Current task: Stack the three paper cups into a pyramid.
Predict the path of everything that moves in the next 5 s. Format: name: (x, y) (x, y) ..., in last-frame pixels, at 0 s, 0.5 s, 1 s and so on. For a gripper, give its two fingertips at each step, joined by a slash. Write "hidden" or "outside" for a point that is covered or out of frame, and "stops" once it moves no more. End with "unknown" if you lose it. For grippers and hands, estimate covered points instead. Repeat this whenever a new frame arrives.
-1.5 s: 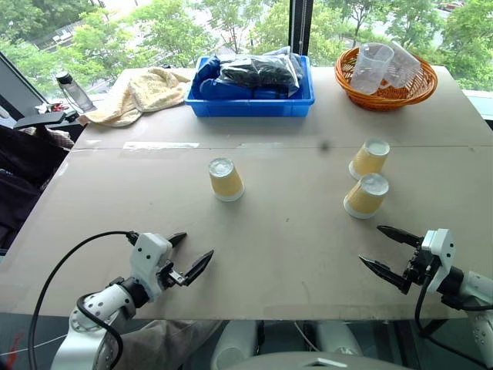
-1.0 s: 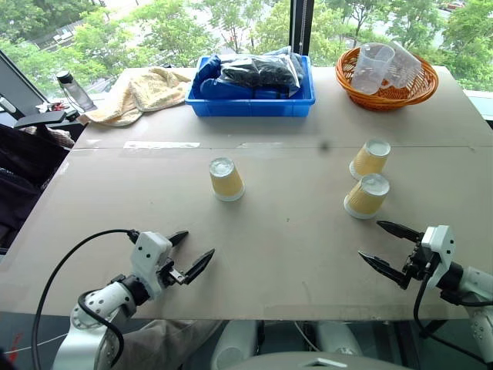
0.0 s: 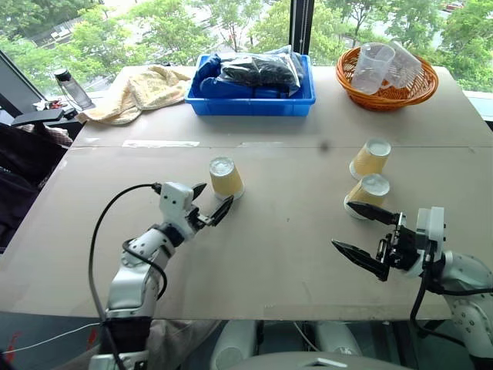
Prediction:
yellow paper cup: (226, 180) (240, 190) (254, 201) (270, 215) (272, 225) stops
yellow paper cup: (365, 197) (365, 197) (365, 197) (365, 197) (365, 197) (365, 197) (365, 196) (363, 194) (361, 193) (314, 230) (306, 232)
left gripper: (206, 183)/(233, 196) (227, 188)/(250, 202) (247, 194)/(267, 208) (268, 204)/(285, 223) (272, 206)/(285, 236) (258, 186)/(271, 225) (245, 178)/(253, 222) (237, 176)/(246, 221) (230, 174)/(239, 220) (207, 188)/(218, 231) (200, 192)/(210, 236)
right gripper: (347, 203)/(331, 240) (349, 202)/(333, 239) (351, 202)/(334, 238) (356, 203)/(338, 239) (365, 202)/(345, 235) (394, 186)/(367, 208) (389, 180)/(362, 196) (381, 180)/(355, 191) (373, 180)/(349, 187) (318, 210)/(303, 236) (303, 208)/(289, 244)

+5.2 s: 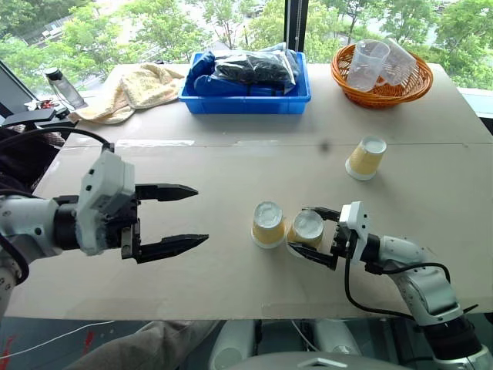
yellow paper cup: (305, 234) (310, 236) (316, 238) (317, 237) (312, 232) (305, 228) stops
yellow paper cup: (365, 158) (365, 158) (365, 158) (365, 158) (365, 158) (365, 158) (365, 158) (365, 156) (363, 152) (360, 150) (340, 154)
left gripper: (198, 192)/(209, 236) (208, 189)/(216, 234) (218, 187)/(224, 232) (225, 188)/(229, 234) (227, 195)/(229, 243) (228, 191)/(231, 238) (229, 181)/(234, 226) (228, 156)/(242, 196) (234, 141)/(250, 176) (235, 139)/(251, 174) (232, 150)/(246, 186)
right gripper: (302, 209)/(287, 243) (314, 209)/(301, 244) (326, 210)/(314, 245) (329, 211)/(318, 243) (319, 211)/(308, 236) (325, 201)/(312, 226) (348, 187)/(332, 215) (378, 149)/(351, 171) (384, 127)/(354, 141) (372, 134)/(349, 143) (350, 139)/(331, 153)

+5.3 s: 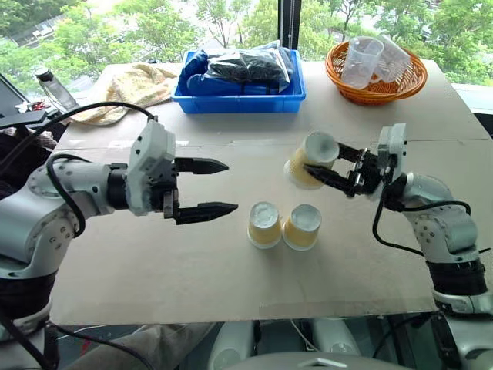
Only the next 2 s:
yellow paper cup: (311, 160) (292, 194) (290, 199) stops
left gripper: (229, 168)/(238, 206) (231, 177)/(233, 221) (228, 179)/(229, 225) (229, 180)/(230, 225) (199, 199)/(217, 224)
right gripper: (321, 142)/(303, 166) (299, 173)/(284, 201) (297, 177)/(281, 205) (293, 177)/(281, 220) (368, 192)/(354, 221)

